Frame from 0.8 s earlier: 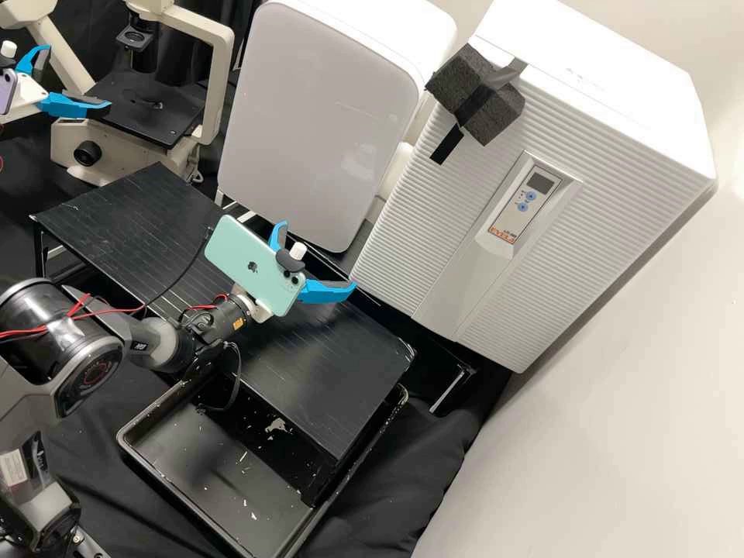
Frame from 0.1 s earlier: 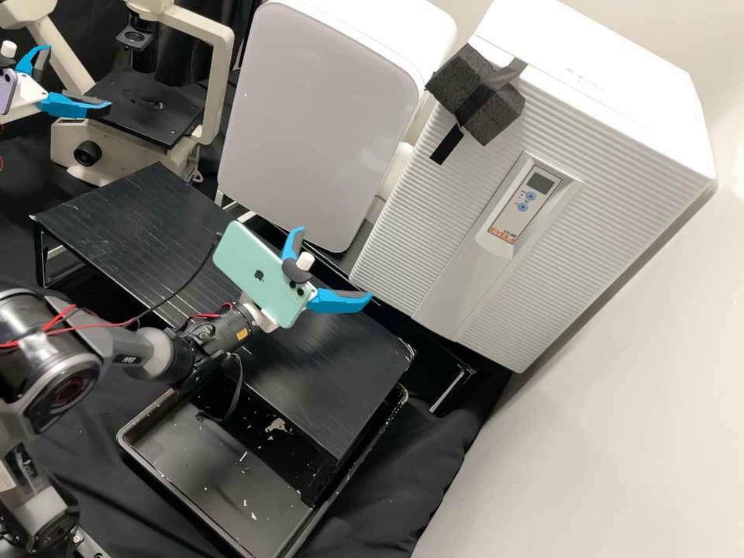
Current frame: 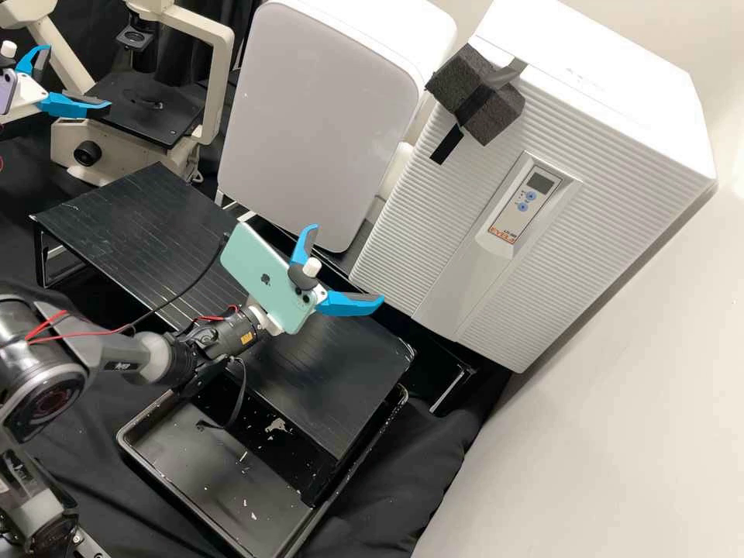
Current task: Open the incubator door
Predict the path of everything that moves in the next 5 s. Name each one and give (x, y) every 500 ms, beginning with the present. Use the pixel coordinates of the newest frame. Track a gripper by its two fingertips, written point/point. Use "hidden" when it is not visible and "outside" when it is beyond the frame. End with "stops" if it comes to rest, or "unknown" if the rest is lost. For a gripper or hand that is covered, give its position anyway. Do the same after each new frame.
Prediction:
right gripper: (317, 226)/(384, 299) (361, 186)/(427, 270) (379, 153)/(445, 241) (386, 147)/(450, 228) (394, 152)/(453, 224) (401, 155)/(453, 219) (407, 158)/(453, 214) (407, 158)/(451, 209) stops

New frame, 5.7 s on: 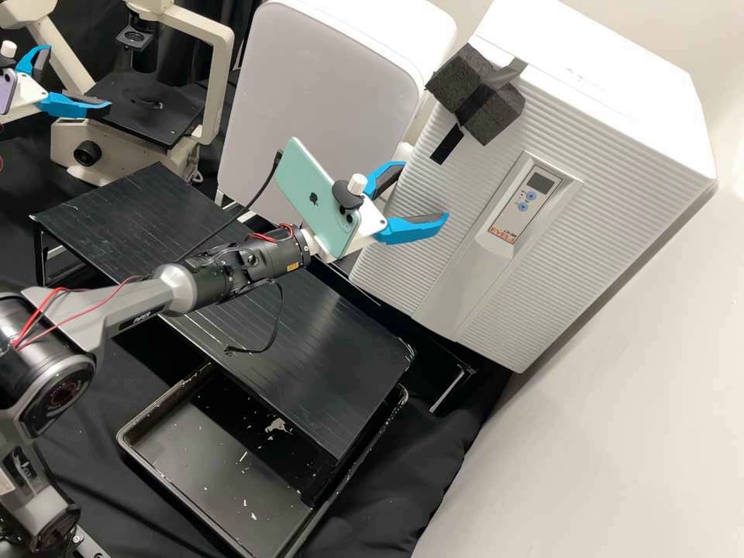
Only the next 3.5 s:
white ribbed incubator door: (515, 216) (515, 216) (515, 216) (515, 218) (513, 224) (514, 248) (544, 298) (549, 301)
right gripper: (405, 163)/(448, 214) (405, 163)/(448, 212) (405, 162)/(444, 203) (404, 166)/(439, 205) (400, 182)/(428, 214) (395, 233)/(405, 260) (341, 221)/(345, 235) (328, 213)/(336, 229)

